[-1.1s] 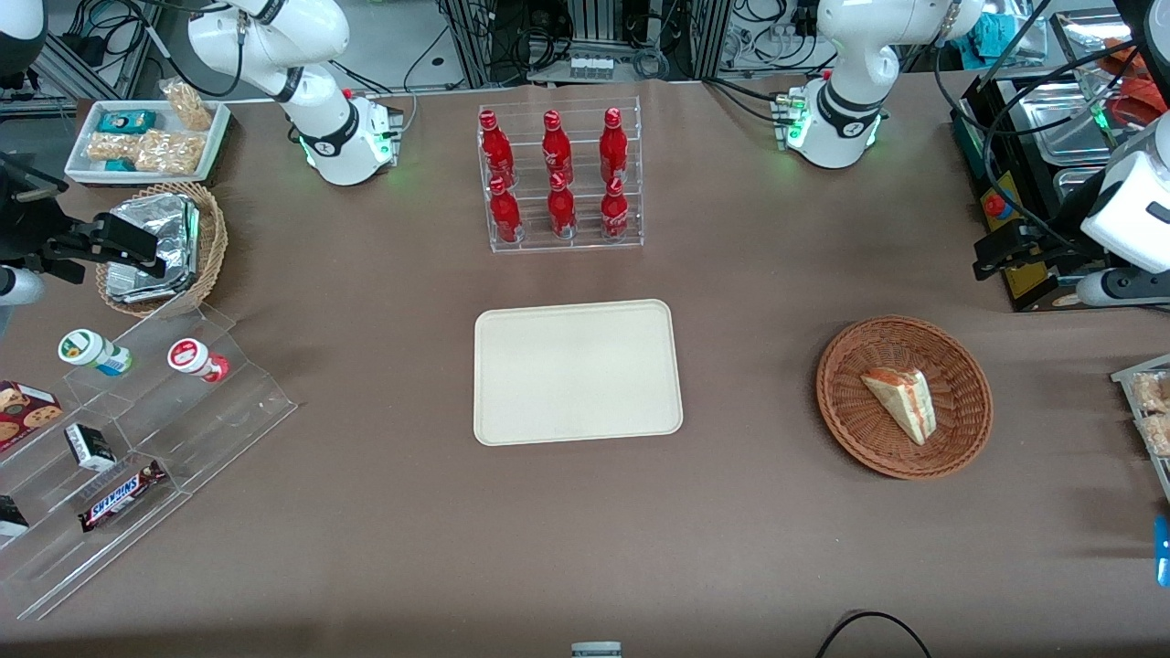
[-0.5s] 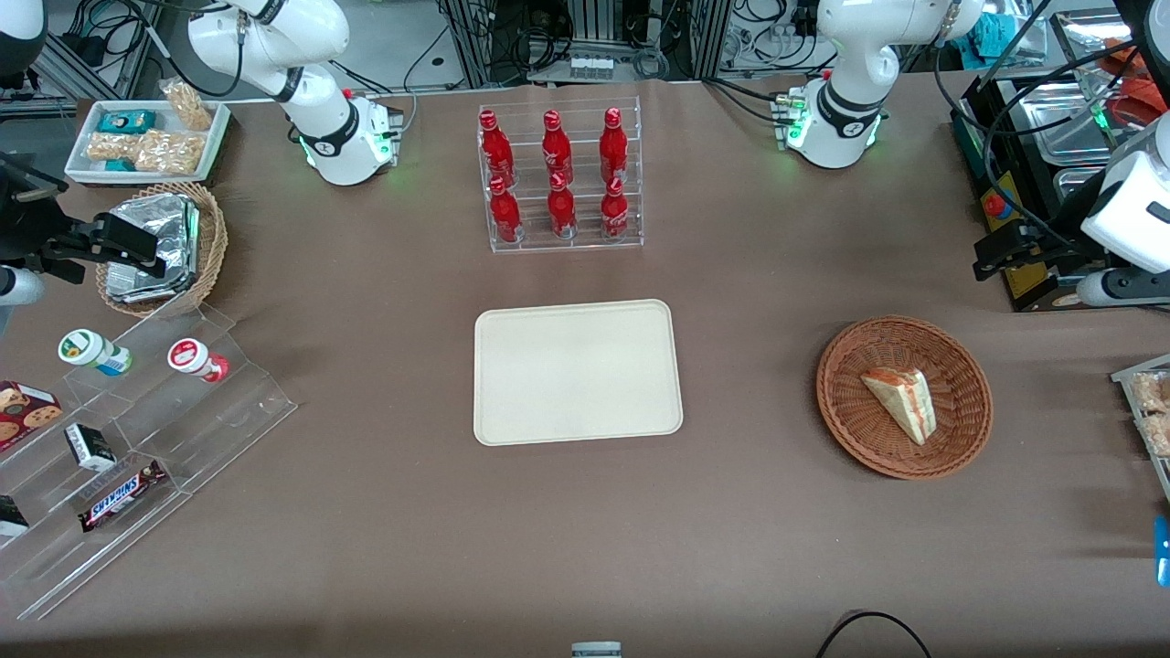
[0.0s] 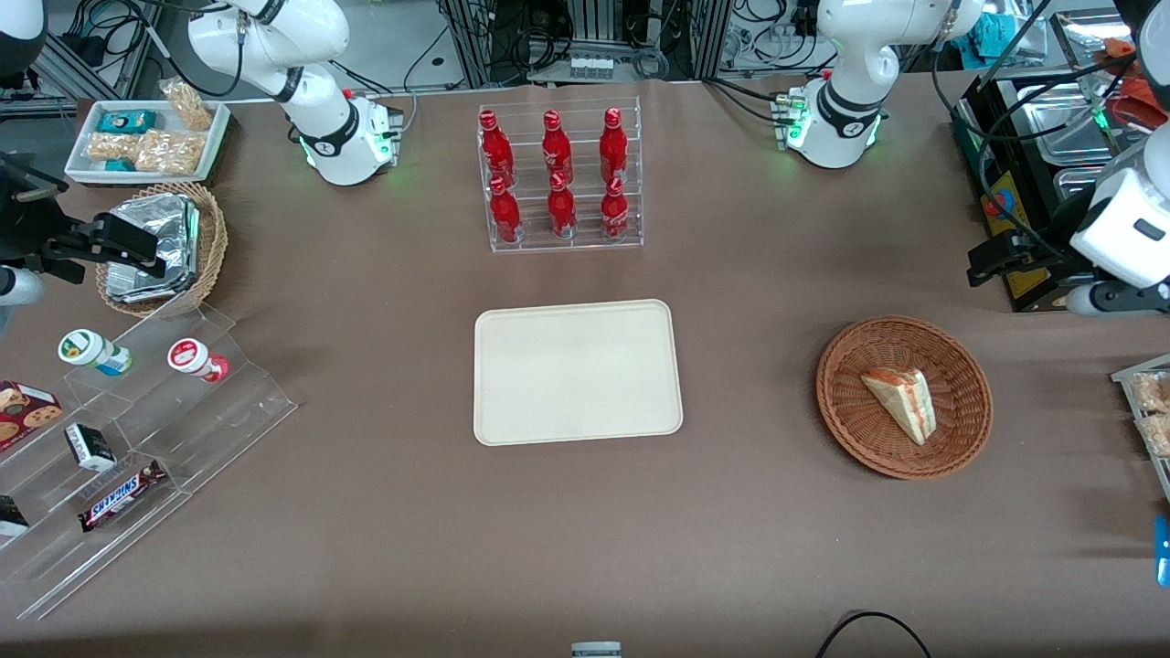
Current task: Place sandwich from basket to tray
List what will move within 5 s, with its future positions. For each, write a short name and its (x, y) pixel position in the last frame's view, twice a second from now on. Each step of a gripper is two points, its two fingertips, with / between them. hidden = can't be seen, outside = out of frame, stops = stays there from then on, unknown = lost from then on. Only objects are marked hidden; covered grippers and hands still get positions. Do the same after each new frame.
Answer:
triangular sandwich: (903, 400) (903, 400) (903, 400) (903, 400) (903, 400) (891, 394) (817, 385) (688, 387) (607, 377) (575, 370) (570, 369)
gripper: (972, 280)/(1047, 275) (941, 331)/(1007, 325) (915, 374)/(971, 367) (909, 393)/(950, 365) (895, 405)/(925, 372) (897, 384)/(907, 375) (823, 368)/(831, 366) (673, 366)/(681, 364) (595, 358)/(602, 356) (567, 352)/(574, 351) (549, 354)/(585, 346)

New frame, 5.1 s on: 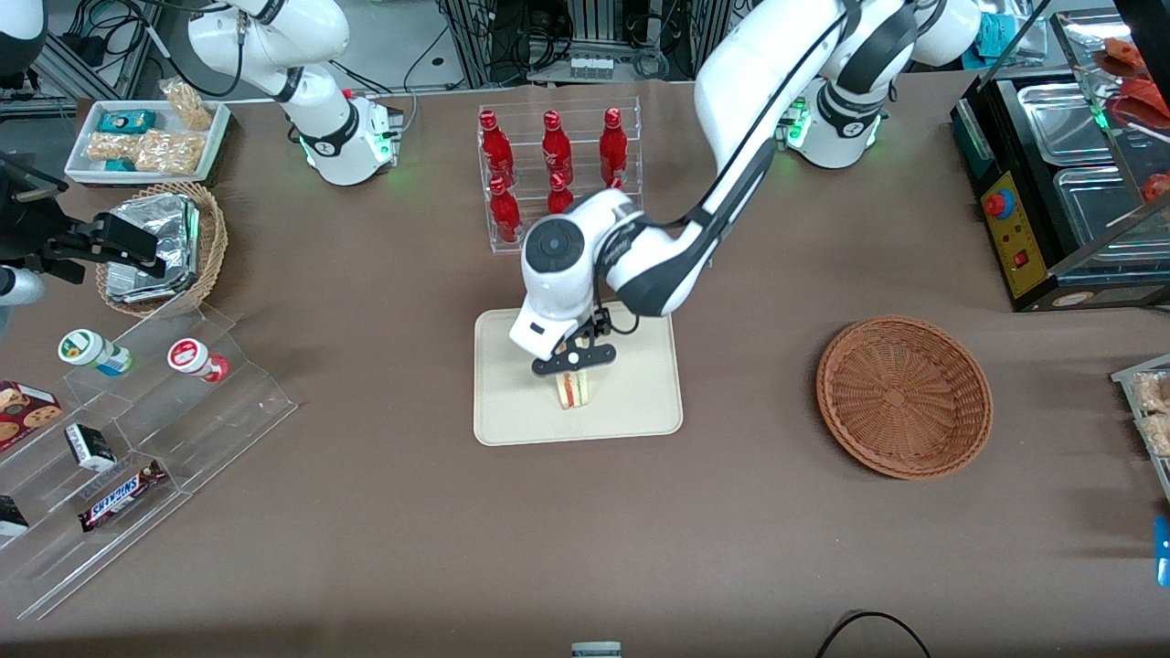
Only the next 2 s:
gripper: (547, 350)/(590, 341) (624, 343)/(676, 325) (728, 356)/(785, 340) (831, 321)/(895, 311) (880, 286)/(949, 287)

